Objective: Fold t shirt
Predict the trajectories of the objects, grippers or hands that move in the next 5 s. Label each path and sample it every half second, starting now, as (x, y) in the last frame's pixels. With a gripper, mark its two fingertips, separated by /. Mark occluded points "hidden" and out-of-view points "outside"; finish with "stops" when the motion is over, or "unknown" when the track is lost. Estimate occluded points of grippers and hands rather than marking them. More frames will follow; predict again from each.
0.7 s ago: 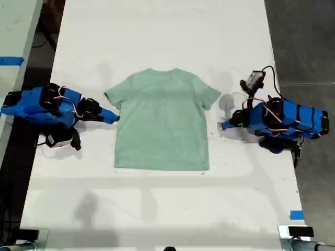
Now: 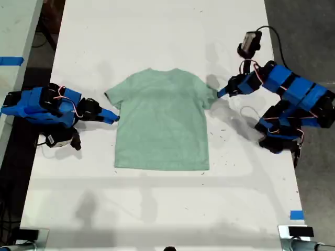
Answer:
robot's left gripper: (115, 123)/(118, 122) (115, 123)/(118, 122) (115, 123)/(118, 122) (115, 123)/(118, 122) (115, 123)/(118, 122) (115, 123)/(118, 122) (115, 123)/(118, 122) (115, 123)/(118, 122) (115, 123)/(118, 122) (115, 119)/(125, 110) (116, 116)/(122, 111)
robot's right gripper: (226, 94)/(233, 95) (217, 93)/(224, 93) (197, 83)/(198, 83) (174, 104)/(175, 103) (195, 84)/(197, 84) (226, 111)/(226, 112) (224, 116)/(224, 116) (222, 120)/(223, 120) stops

